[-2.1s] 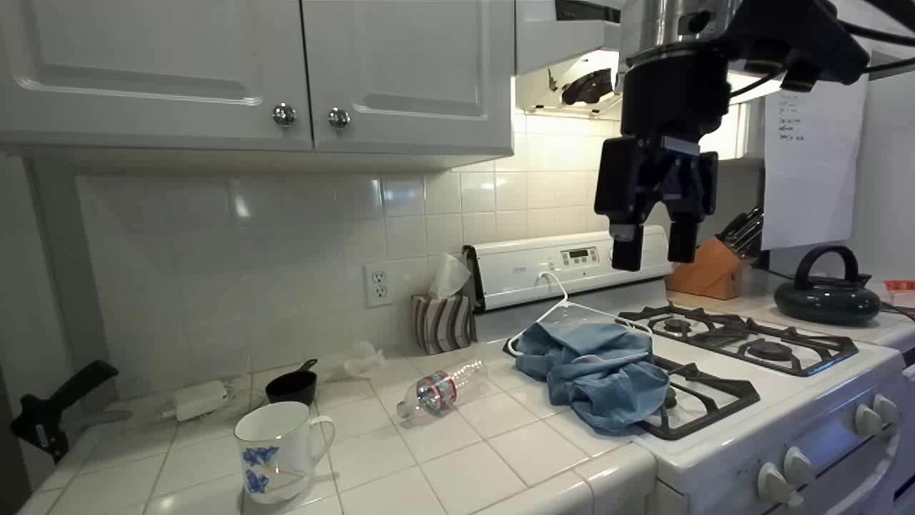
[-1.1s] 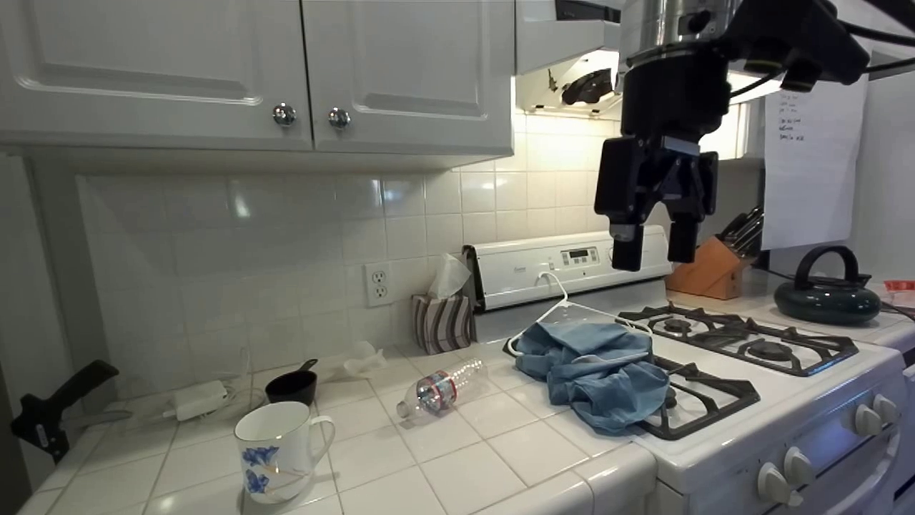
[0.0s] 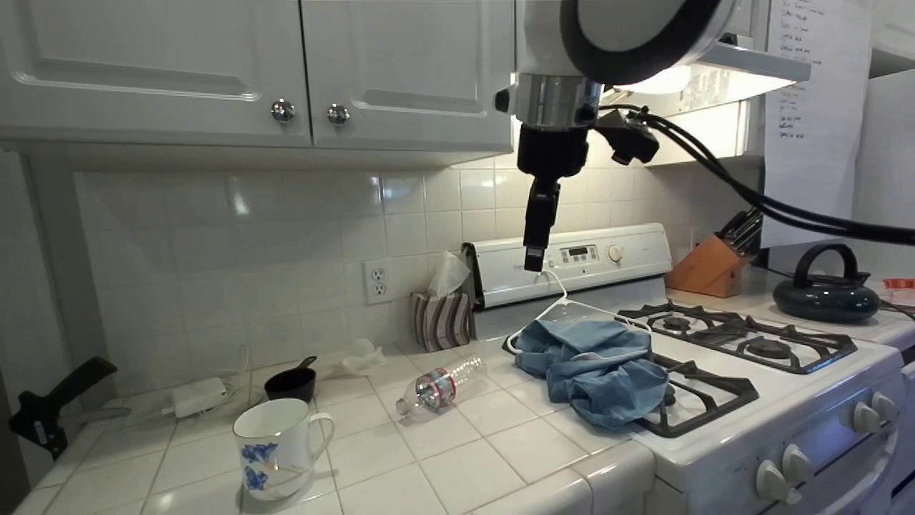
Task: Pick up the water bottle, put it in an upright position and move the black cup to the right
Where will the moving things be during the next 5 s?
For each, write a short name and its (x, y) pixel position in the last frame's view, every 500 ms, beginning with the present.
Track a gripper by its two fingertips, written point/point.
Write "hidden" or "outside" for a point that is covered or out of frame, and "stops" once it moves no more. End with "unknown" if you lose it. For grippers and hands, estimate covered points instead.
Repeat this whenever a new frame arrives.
gripper: (541, 240)/(534, 270) (492, 253)/(499, 282) (489, 256)/(502, 284) (460, 309)/(491, 337) (435, 341)/(470, 364) (404, 372)/(439, 396) (393, 381)/(424, 406) (385, 391)/(413, 414) (397, 395)/(417, 412) (402, 404)/(414, 414) (394, 393)/(402, 403)

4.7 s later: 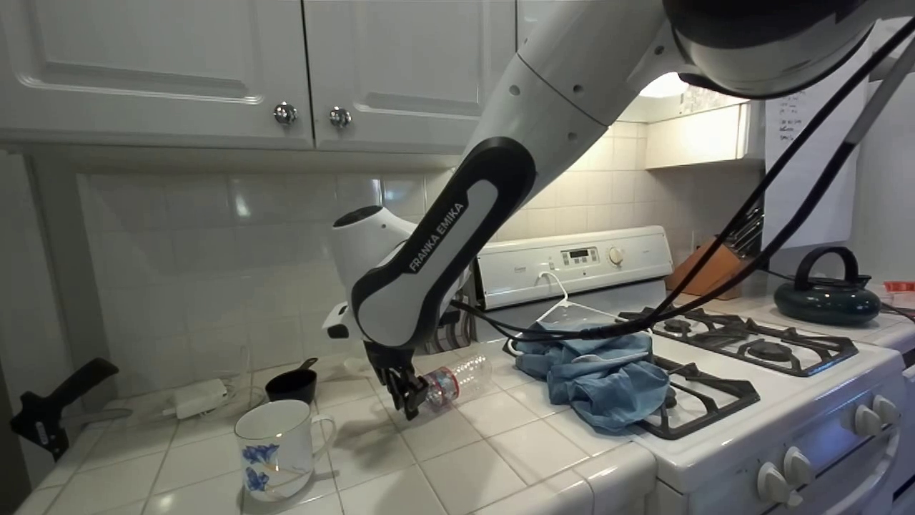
clear plastic water bottle: (449, 385) (444, 366) (464, 349) (454, 326) (444, 292) (453, 298) (443, 329) (437, 342) (434, 349) (431, 355) (420, 352)
gripper: (403, 405)/(413, 414) (386, 377)/(392, 389) (402, 331)/(403, 343) (417, 298)/(414, 310) (401, 245)/(397, 255) (432, 234)/(428, 242) (429, 261)/(428, 268) (423, 293)/(428, 298) (413, 299)/(419, 303) (409, 296)/(415, 299) (409, 285)/(414, 289)

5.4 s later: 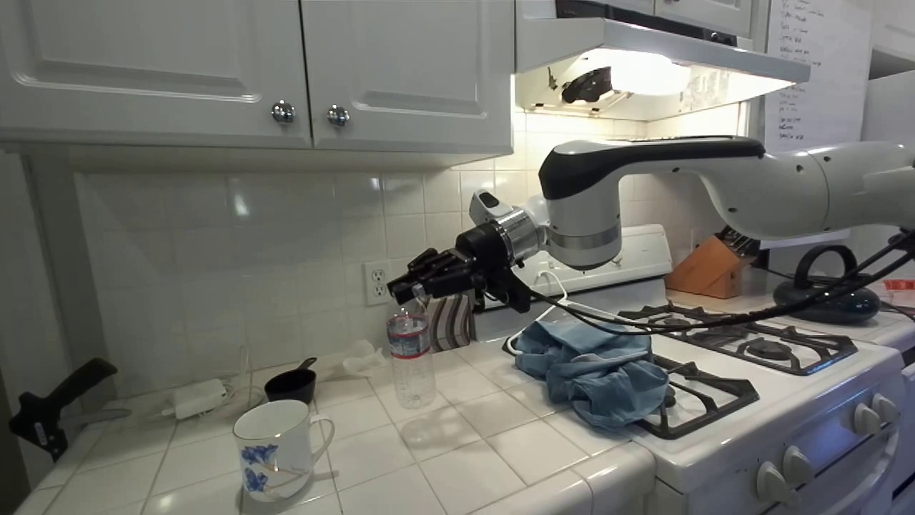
clear plastic water bottle: (410, 349) (392, 361) (392, 370) (390, 391) (385, 395) stops
gripper: (393, 297)/(399, 303) (376, 307)/(383, 314) (384, 309)/(391, 314) (381, 326)/(389, 330) (371, 341)/(379, 347) (363, 338)/(382, 352) (369, 335)/(397, 352) (398, 339)/(423, 361) (427, 323)/(443, 351) (453, 292)/(463, 327) (473, 262)/(483, 299)

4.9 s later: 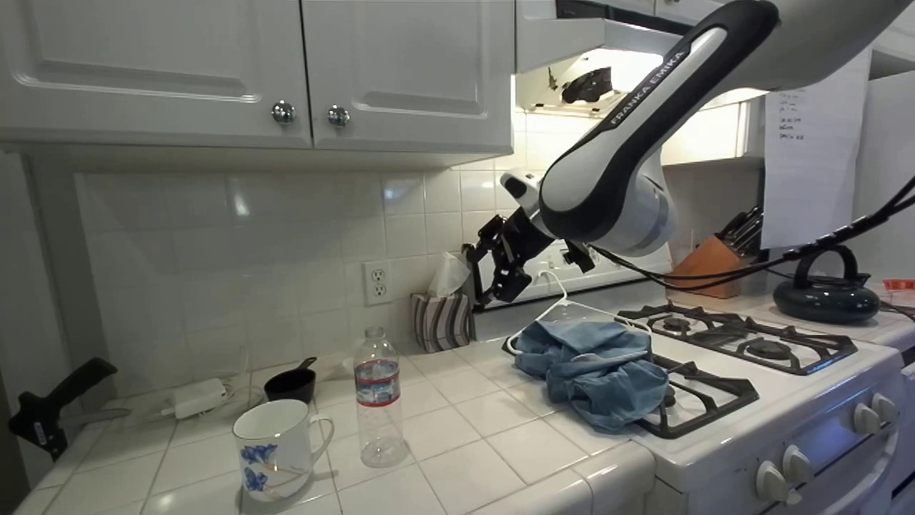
gripper: (471, 266)/(481, 304) (492, 240)/(504, 279) (507, 257)/(523, 295) (458, 268)/(479, 305) (419, 282)/(446, 316) (392, 312)/(423, 341) (341, 317)/(371, 348) (328, 323)/(356, 354) (345, 336)/(374, 364) (330, 336)/(362, 363) (312, 355)/(342, 376)

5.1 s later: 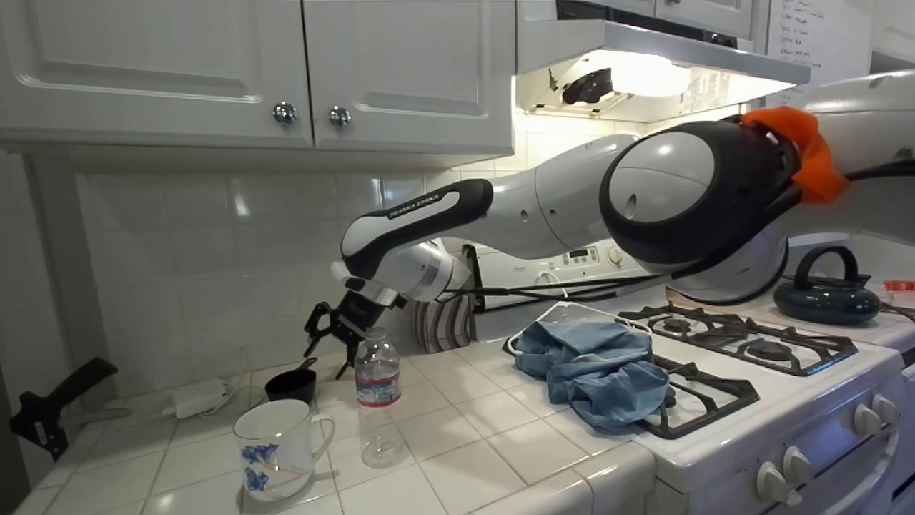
clear plastic water bottle: (380, 399) (380, 399) (380, 399) (380, 399) (380, 399) (380, 399) (381, 401) (400, 411) (452, 435) (478, 449) (476, 451)
black measuring cup: (292, 388) (292, 388) (291, 386) (291, 380) (308, 380) (330, 364) (342, 354) (357, 345) (369, 359) (399, 361) (447, 350)
gripper: (311, 357)/(341, 378) (307, 378)/(323, 390) (306, 388)/(315, 394) (310, 390)/(311, 390) (331, 388)/(332, 389) (353, 367)/(354, 368) (356, 370)/(356, 371) (369, 343)/(369, 343) (380, 360)/(380, 361) (401, 383)/(401, 384) (439, 367)/(440, 368)

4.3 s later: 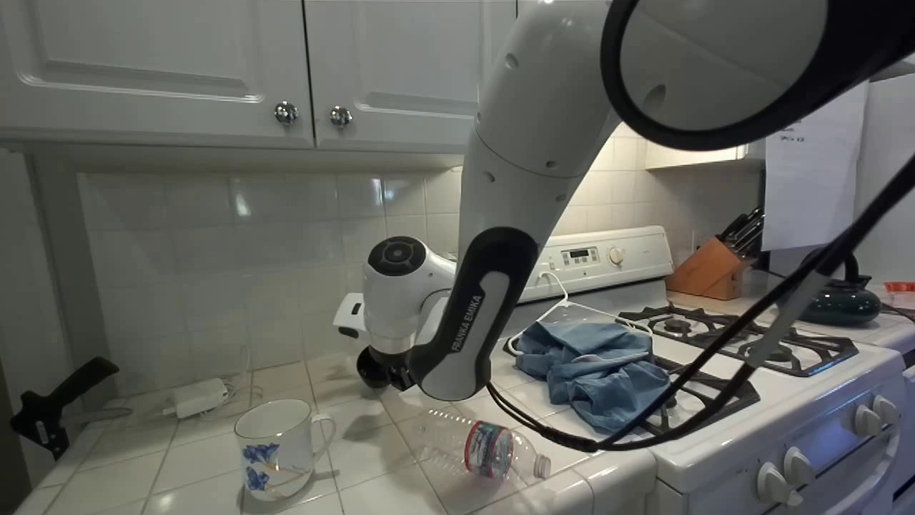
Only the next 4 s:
black measuring cup: (376, 366) (425, 355) (473, 345) (513, 334) (511, 346) (534, 366) (539, 383) (544, 398) (548, 405)
gripper: (388, 378)/(388, 379) (421, 364)/(422, 365) (474, 367)/(475, 368) (521, 352)/(522, 353) (516, 369)/(517, 370) (547, 380)/(547, 381) (552, 408)/(553, 409) (557, 393)/(561, 399) (537, 373)/(553, 395)

